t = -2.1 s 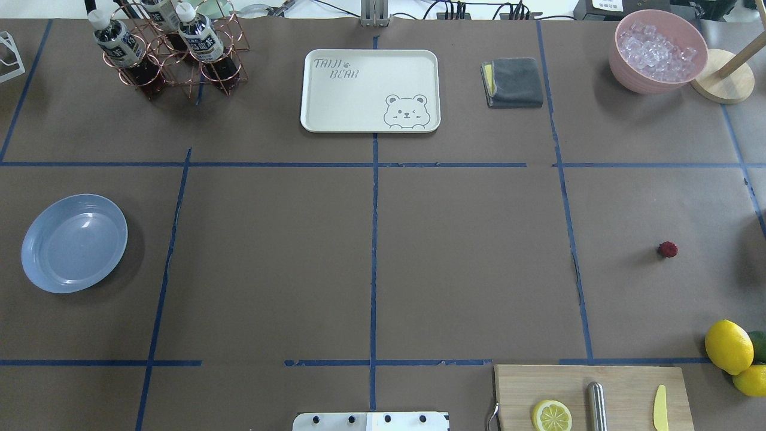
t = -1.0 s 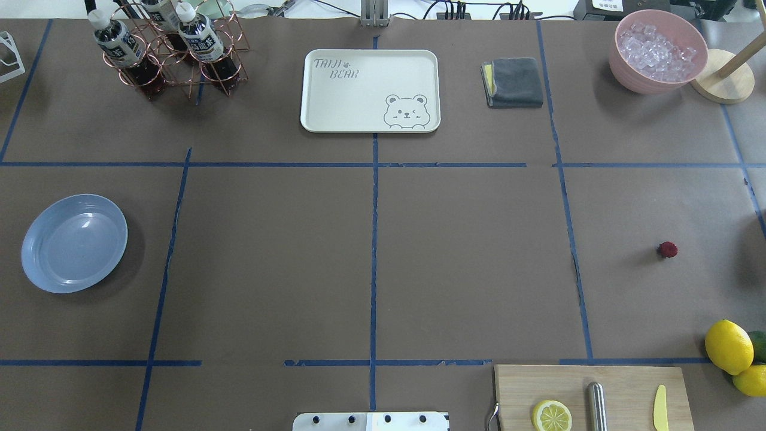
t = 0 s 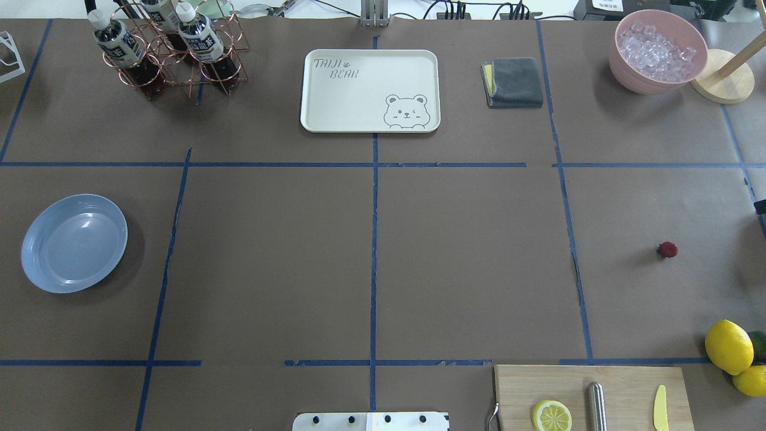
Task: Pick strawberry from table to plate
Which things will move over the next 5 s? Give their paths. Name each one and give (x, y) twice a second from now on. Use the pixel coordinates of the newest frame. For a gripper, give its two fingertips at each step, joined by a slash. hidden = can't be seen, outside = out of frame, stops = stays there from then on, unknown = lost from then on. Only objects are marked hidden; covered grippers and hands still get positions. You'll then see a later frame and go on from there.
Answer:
blue plate: (74, 243) (74, 243) (74, 243) (74, 243) (74, 243) (74, 243) (109, 229) (146, 214) (213, 213) (363, 234) (374, 237)
robot's left gripper: outside outside outside outside/(24, 244) (8, 232)/(38, 246) (34, 233)/(58, 244) (64, 226)/(67, 227) (108, 204)/(109, 204) (230, 208)/(232, 208) (321, 242)/(323, 241) (325, 244)/(326, 244)
robot's right gripper: (753, 207)/outside (735, 211)/outside (733, 208)/outside stops

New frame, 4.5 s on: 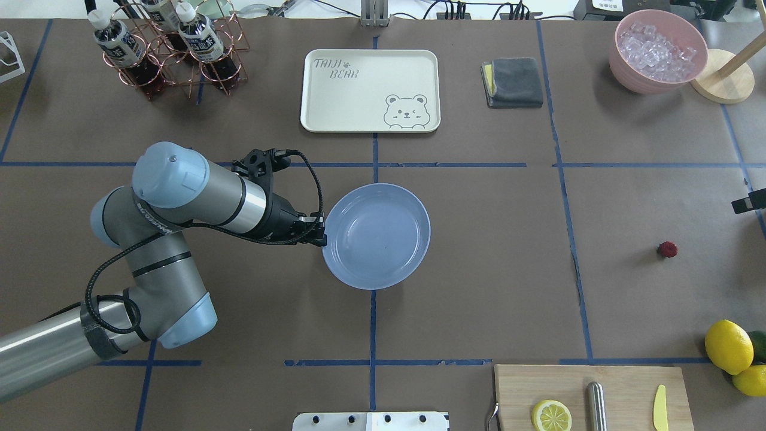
robot's left gripper: (323, 242)/(324, 242) (325, 244)/(326, 244) (319, 246)/(331, 244) (311, 229)/(351, 220) (312, 223)/(353, 212) (313, 224)/(354, 212) (312, 223)/(353, 212) (310, 224)/(351, 212) (310, 224)/(351, 213) (307, 222)/(349, 210) (265, 205)/(306, 198)
robot's right gripper: (731, 206)/outside (731, 206)/outside (730, 205)/(765, 200) (698, 213)/(734, 209) (660, 234)/(700, 229) (653, 245)/(692, 239) (647, 250)/(682, 244) (646, 252)/(678, 247) (645, 245)/(658, 243) (589, 223)/(602, 223) (471, 227)/(486, 231)

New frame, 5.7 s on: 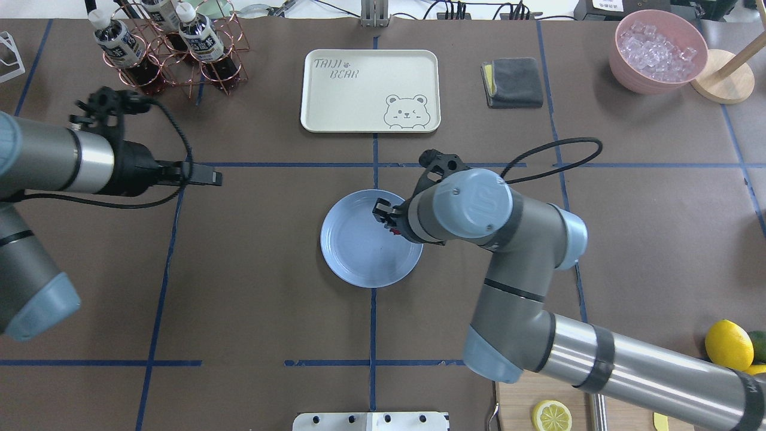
red strawberry: (394, 229) hidden hidden hidden hidden hidden hidden hidden (373, 235) stops
robot's left gripper: (108, 157)/(149, 161) (93, 151)/(135, 156) (92, 152)/(134, 156) (92, 152)/(134, 156) (93, 152)/(134, 156) (93, 152)/(134, 156) (93, 152)/(135, 156) (93, 151)/(134, 155) (81, 158)/(123, 163) (30, 158)/(73, 172) outside
robot's right gripper: (359, 217)/(373, 225) (359, 225)/(373, 232) (363, 228)/(377, 235) (364, 231)/(378, 237) (366, 233)/(380, 239) (367, 234)/(381, 241) (364, 232)/(384, 242) (350, 223)/(390, 242) (379, 208)/(422, 227) (481, 201)/(528, 212) (607, 179)/(655, 180)

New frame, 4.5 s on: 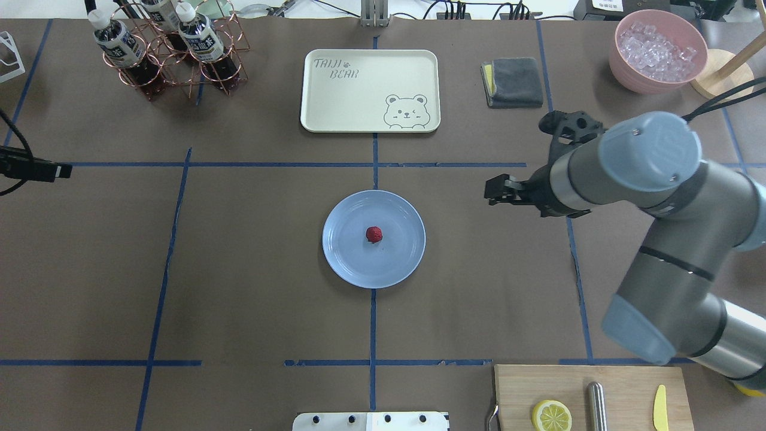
robot's left gripper: (22, 156)/(66, 172) outside outside outside outside outside outside outside outside outside outside
robot's right gripper: (491, 199)/(538, 210) (618, 177)/(666, 178) (755, 179)/outside outside outside outside outside outside outside stops

